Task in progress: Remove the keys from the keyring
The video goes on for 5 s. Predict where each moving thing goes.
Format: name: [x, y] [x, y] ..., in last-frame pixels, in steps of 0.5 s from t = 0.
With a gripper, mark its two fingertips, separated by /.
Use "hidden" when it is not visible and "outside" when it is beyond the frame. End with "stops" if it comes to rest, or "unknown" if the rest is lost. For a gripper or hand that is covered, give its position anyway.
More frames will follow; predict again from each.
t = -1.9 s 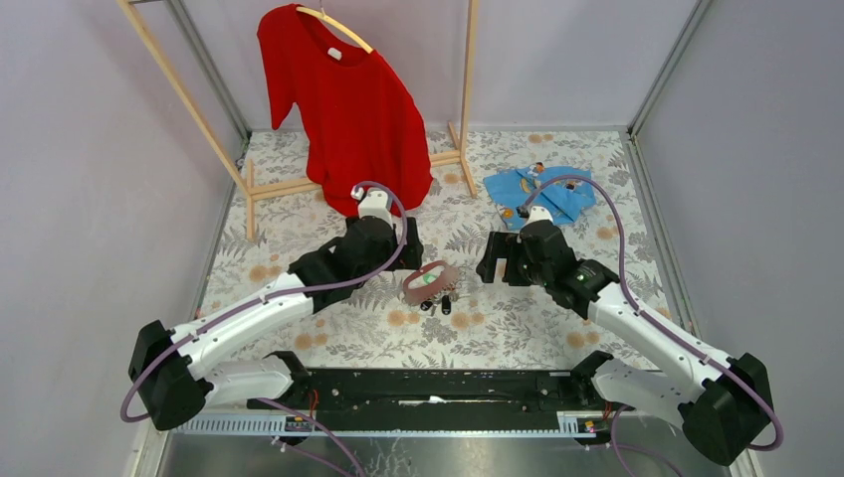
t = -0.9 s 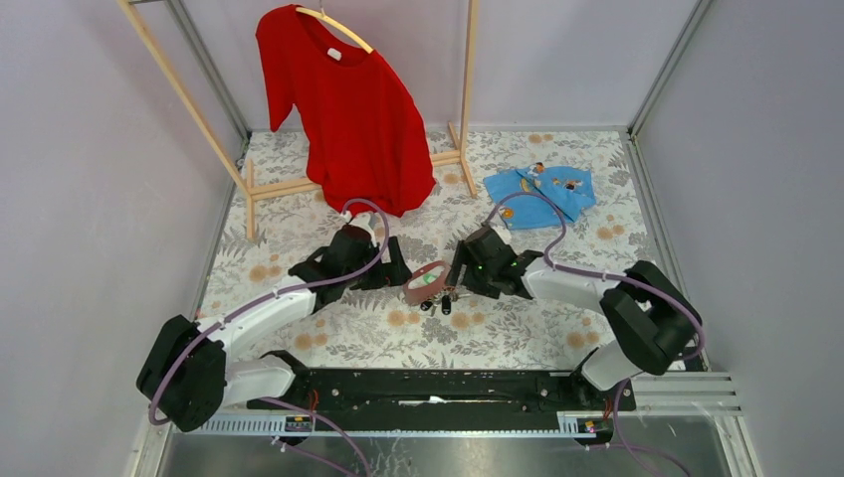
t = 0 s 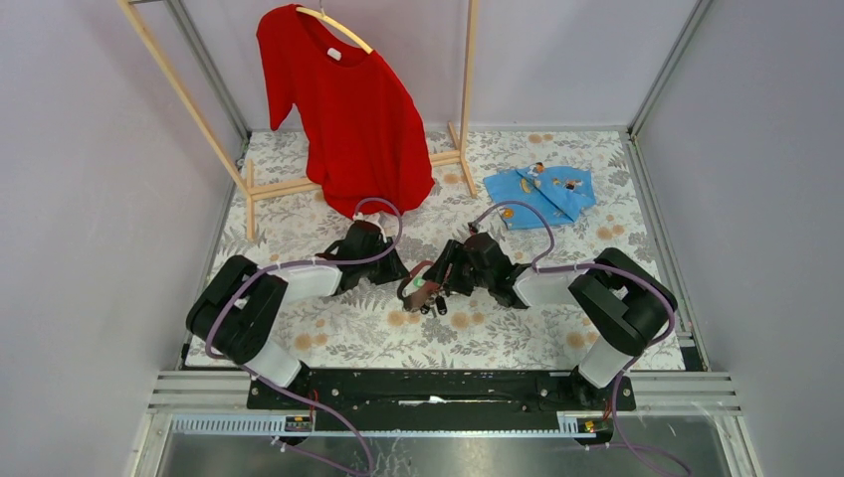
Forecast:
metal keyring plate with keys: [421, 286] [417, 287] [416, 285] [414, 284] [416, 280] [423, 277] [424, 276] [433, 263] [442, 247] [449, 237] [451, 228]
robot's left gripper: [404, 276]/[409, 274] [407, 274]/[410, 274] [404, 277]/[408, 276] [382, 273]/[398, 267] [396, 275]/[408, 270] [413, 269]/[415, 267] [423, 269]/[423, 269] [428, 256]/[428, 256] [434, 234]/[434, 234] [444, 226]/[444, 226] [445, 216]/[445, 216]
robot's right gripper: [424, 275]/[441, 282] [429, 281]/[435, 285] [429, 279]/[429, 279] [427, 270]/[427, 270] [425, 267]/[425, 267] [430, 264]/[430, 264] [438, 265]/[441, 265] [468, 247]/[490, 235] [479, 273]/[491, 254] [473, 279]/[480, 261] [473, 279]/[478, 260]

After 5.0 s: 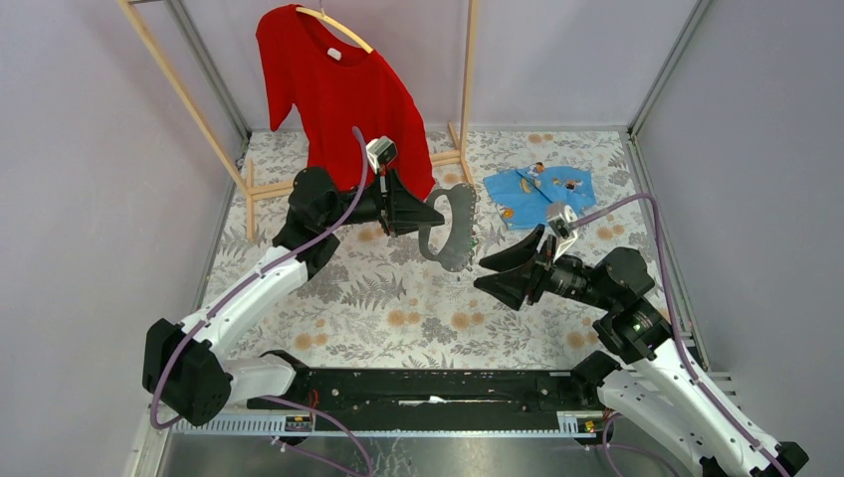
metal keyring plate with keys: [451, 228] [451, 227] [451, 225] [451, 225] [451, 225] [451, 224] [450, 225] [448, 230] [445, 235] [443, 241] [443, 244]
robot's left gripper: [445, 216]/[445, 216] [445, 214]/[445, 214] [445, 213]/[445, 213] [445, 213]/[445, 213] [445, 213]/[445, 213] [445, 211]/[445, 211] [445, 212]/[445, 212] [444, 215]/[444, 215] [442, 223]/[442, 223] [440, 229]/[440, 229] [438, 233]/[438, 233]
robot's right gripper: [473, 279]/[478, 260] [468, 282]/[472, 263] [463, 274]/[468, 258] [460, 269]/[465, 254] [459, 265]/[462, 254] [457, 265]/[459, 257] [459, 265]/[459, 264] [462, 276]/[462, 275] [463, 285]/[464, 284] [459, 289]/[460, 288] [458, 289]/[458, 288]

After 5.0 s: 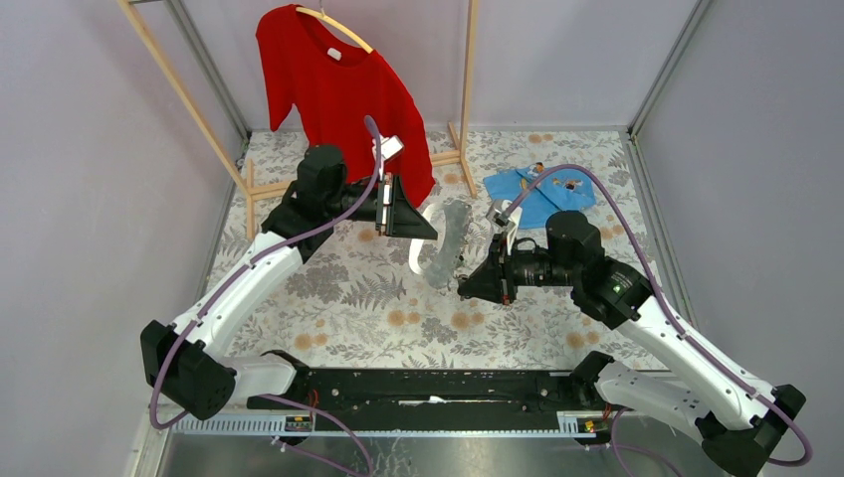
metal keyring plate with keys: [443, 244] [443, 247] [443, 250] [443, 252] [443, 254] [443, 254] [443, 254] [443, 256] stops
robot's left gripper: [438, 233]/[438, 233] [437, 235]/[437, 235] [438, 238]/[438, 238] [437, 241]/[437, 241] [439, 246]/[439, 246] [440, 247]/[440, 247] [441, 243]/[441, 243] [440, 245]/[440, 245] [444, 251]/[444, 251] stops

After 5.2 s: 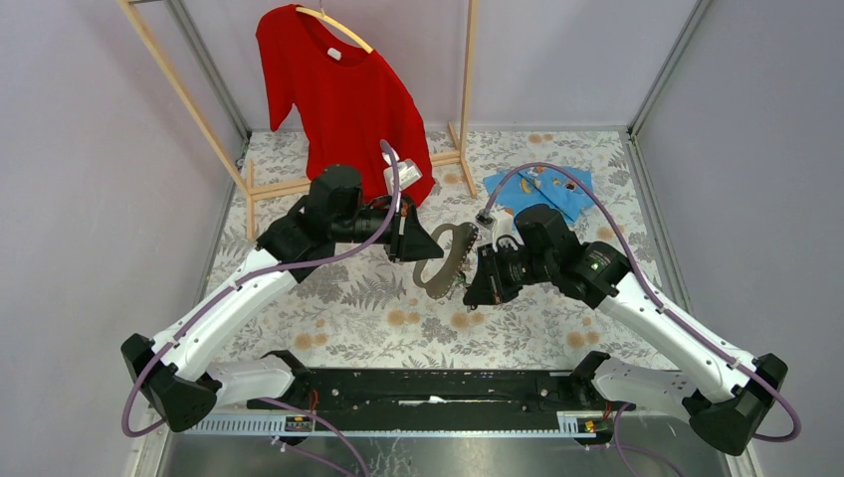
metal keyring plate with keys: [447, 261] [451, 263] [451, 268] [454, 281] [456, 298] [459, 308] [458, 308] [453, 310] [453, 315] [457, 319] [458, 321]
robot's left gripper: [445, 252]/[445, 252] [447, 252]/[447, 252] [445, 257]/[445, 257] [439, 271]/[444, 271] [424, 278]/[434, 282] [440, 269]/[448, 279] [439, 279]/[447, 287] [440, 288]/[446, 296] [450, 304]/[454, 311] [453, 306]/[457, 315] [456, 310]/[459, 320]
robot's right gripper: [464, 300]/[465, 300] [466, 303]/[467, 302] [473, 304]/[474, 303] [475, 299]/[475, 299] [476, 305]/[476, 305] [476, 307]/[476, 307] [463, 303]/[464, 303] [454, 302]/[455, 302] [458, 313]/[459, 312] [460, 318]/[461, 317] [464, 320]/[464, 319]

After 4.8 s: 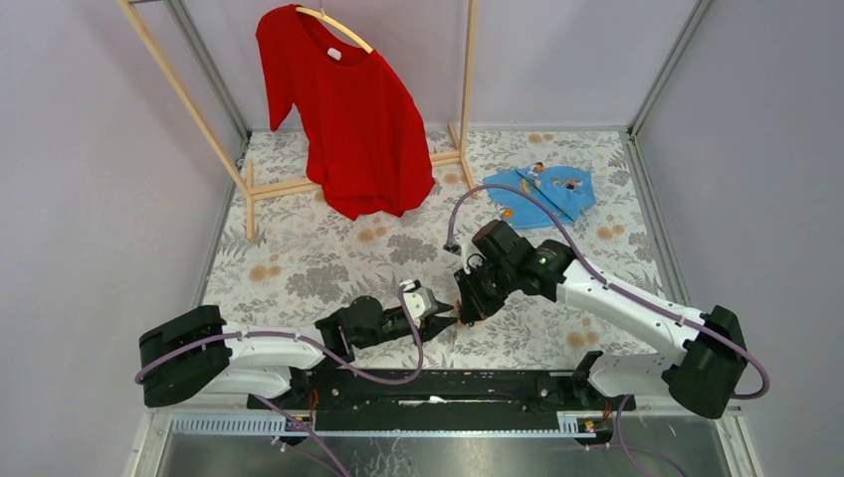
metal keyring plate with keys: [458, 320] [459, 321] [461, 323] [463, 324] [467, 330] [470, 335] [466, 333] stops
robot's left gripper: [455, 308]/[459, 318] [456, 312]/[459, 320] [459, 312]/[461, 320] [465, 321]/[465, 322] [472, 323]/[472, 323] [468, 331]/[468, 331] [463, 336]/[463, 337] [465, 331]/[466, 336] [471, 328]/[472, 333] [475, 329]/[477, 333] [478, 327]/[478, 327]
robot's right gripper: [462, 319]/[463, 319] [464, 321]/[464, 320] [464, 322]/[465, 322] [469, 325]/[469, 325] [480, 327]/[481, 327] [486, 344]/[486, 344] [480, 337]/[480, 337] stops

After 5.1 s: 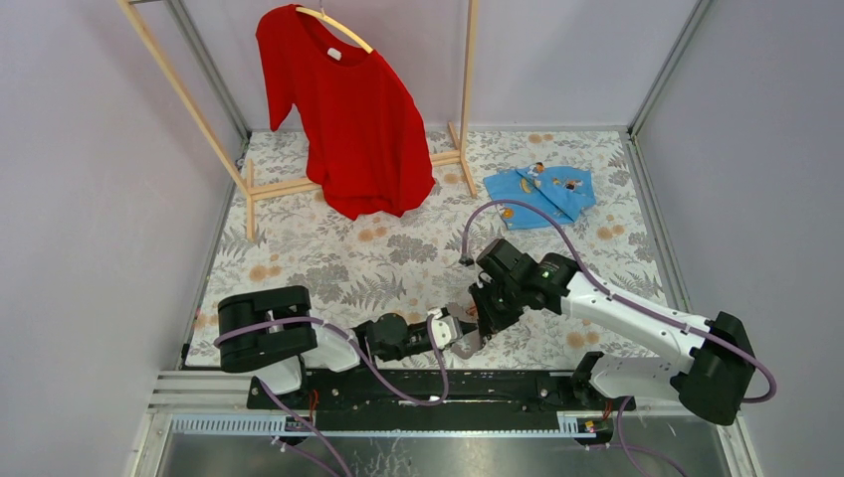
metal keyring plate with keys: [464, 331] [463, 327] [462, 324] [463, 322] [465, 319] [467, 316] [462, 315] [453, 317] [450, 318] [448, 314] [447, 311]
robot's left gripper: [478, 326]/[478, 326] [477, 322]/[477, 322] [475, 319]/[475, 319] [473, 314]/[473, 314] [469, 307]/[469, 307] [460, 299]/[465, 307] [458, 297]/[464, 310] [442, 295]/[449, 307] [444, 306]/[450, 317] [446, 306]/[450, 314] [450, 290]/[455, 299]
robot's right gripper: [482, 332]/[482, 332] [488, 328]/[488, 328] [490, 324]/[491, 324] [484, 314]/[485, 314] [481, 309]/[481, 308] [477, 304]/[478, 304] [470, 305]/[471, 304] [453, 302]/[453, 302] stops

